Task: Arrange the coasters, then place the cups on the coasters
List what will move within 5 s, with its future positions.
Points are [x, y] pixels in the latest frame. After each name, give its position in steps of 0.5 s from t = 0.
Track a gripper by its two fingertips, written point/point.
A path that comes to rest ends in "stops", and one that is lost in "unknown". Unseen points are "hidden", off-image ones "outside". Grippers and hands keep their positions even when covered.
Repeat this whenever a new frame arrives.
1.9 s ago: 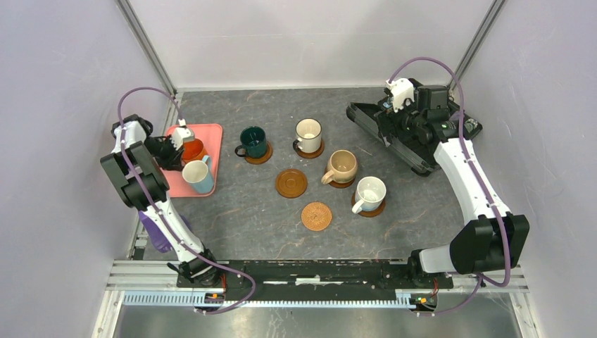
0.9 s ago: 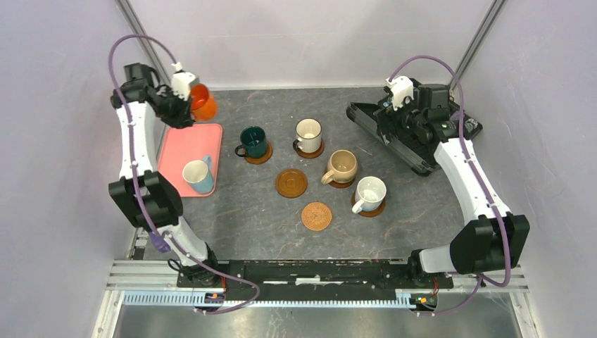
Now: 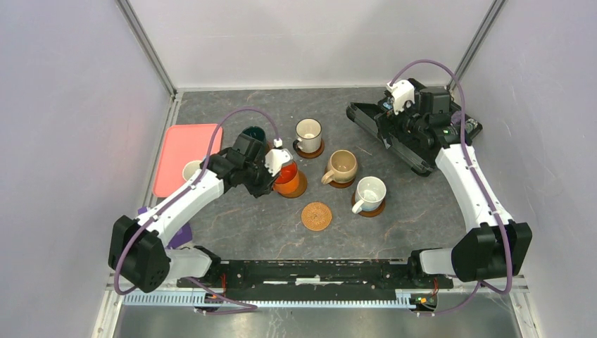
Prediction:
robot's left gripper: [268, 188]/[270, 191] [274, 186]/[276, 189] [275, 189]/[277, 191] [275, 188]/[277, 191] [274, 187]/[279, 194] [259, 180]/[274, 200] [209, 135]/[230, 146] [200, 146]/[219, 156] [187, 149]/[206, 157] [174, 153]/[193, 159] [158, 162]/[178, 167]

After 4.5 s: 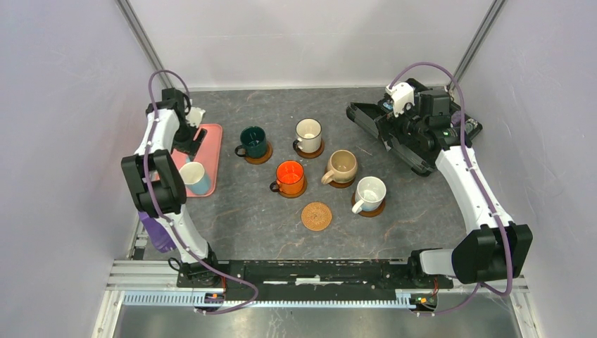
light blue mug: [195, 177] [194, 178] [194, 178] [193, 178] [193, 178] [195, 178] [193, 171] [211, 163] [264, 157] [311, 179] [312, 198]
robot's left gripper: [172, 153]/[192, 160] [157, 164]/[177, 169] [155, 176]/[176, 180] [132, 169]/[156, 176] [153, 188]/[167, 200] [171, 183]/[182, 194] [180, 186]/[181, 187] [179, 163]/[182, 164] [241, 148]/[244, 150] [288, 192]/[291, 195] [291, 209]/[293, 212]
robot's right gripper: [379, 136]/[402, 121] [379, 136]/[402, 121] [377, 134]/[400, 119] [375, 134]/[397, 119] [370, 126]/[391, 109] [370, 126]/[390, 110] [371, 126]/[392, 110] [371, 125]/[392, 109] [375, 127]/[397, 113] [386, 130]/[411, 117] [388, 135]/[413, 122]

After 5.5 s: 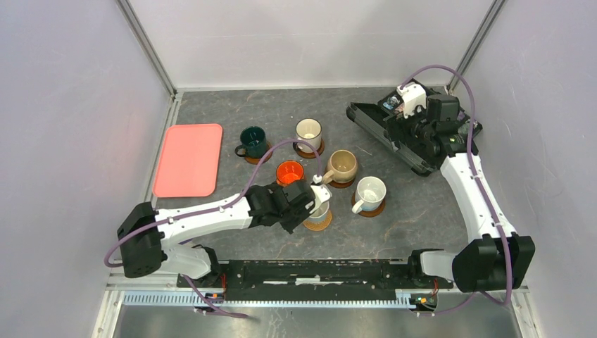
pink tray: [188, 161] [188, 161] [188, 161] [188, 161] [188, 161] [188, 161] [188, 161] [188, 161] [192, 163] [198, 166] [200, 166]
robot's left gripper: [296, 219]/[298, 221] [297, 221]/[299, 224] [298, 219]/[303, 225] [291, 215]/[304, 234] [274, 189]/[292, 211] [199, 133]/[220, 135] [204, 162]/[217, 163] [189, 180]/[194, 181] [208, 190]/[211, 191] [226, 190]/[231, 191] [218, 163]/[236, 168]

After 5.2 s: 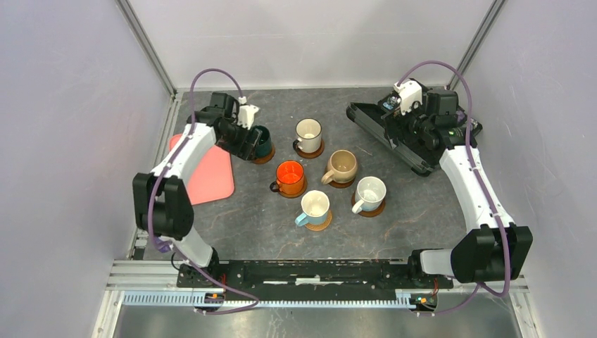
pink tray: [200, 166] [200, 166] [200, 166] [200, 166] [200, 166] [200, 166] [201, 167] [204, 168] [207, 170] [210, 171] [212, 181]
robot's left gripper: [235, 150]/[252, 159] [232, 149]/[248, 156] [224, 146]/[241, 152] [237, 148]/[254, 155] [240, 151]/[248, 155] [231, 151]/[246, 157] [199, 185]/[209, 193] [206, 198]/[211, 206] [223, 199]/[224, 200] [238, 195]/[238, 195] [242, 201]/[242, 201]

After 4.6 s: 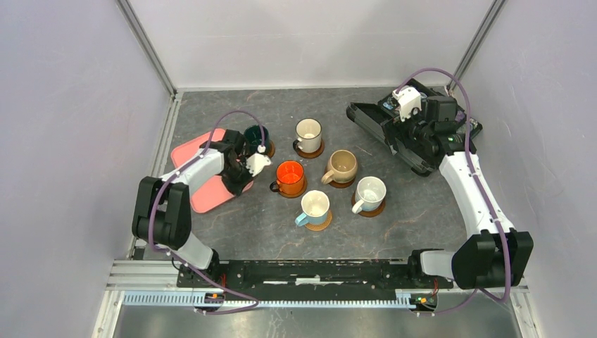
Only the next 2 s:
pink tray: [211, 171] [213, 184] [216, 193] [220, 197] [222, 198]
robot's left gripper: [239, 194]/[239, 194] [243, 202]/[243, 202] [249, 212]/[249, 212] [249, 214]/[253, 220] [242, 175]/[256, 194]

